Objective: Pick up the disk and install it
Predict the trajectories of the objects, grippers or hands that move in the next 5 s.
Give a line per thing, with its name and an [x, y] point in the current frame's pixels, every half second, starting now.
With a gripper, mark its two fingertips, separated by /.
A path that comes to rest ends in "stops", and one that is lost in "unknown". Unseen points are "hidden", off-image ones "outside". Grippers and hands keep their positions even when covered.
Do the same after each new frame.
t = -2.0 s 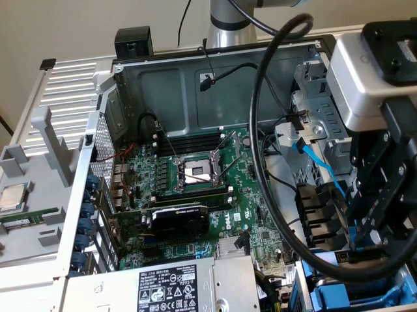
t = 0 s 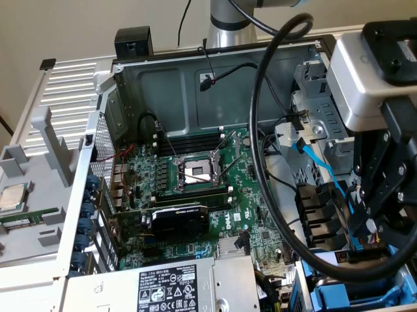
black robot gripper: [352, 231]/[358, 237] [352, 232]/[358, 237] [352, 233]/[357, 238] [350, 233]/[355, 238] [348, 232]/[353, 239] [346, 231]/[351, 238] [343, 230]/[348, 237] [338, 233]/[343, 241] [337, 234]/[341, 243] [339, 233]/[343, 243] [343, 232]/[347, 241]

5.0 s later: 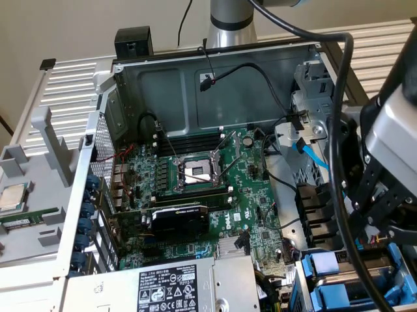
black robot gripper: [343, 232]/[347, 241] [353, 232]/[357, 240] [359, 232]/[364, 240] [360, 232]/[365, 240] [361, 232]/[366, 241] [361, 233]/[368, 241] [362, 233]/[369, 242] stops

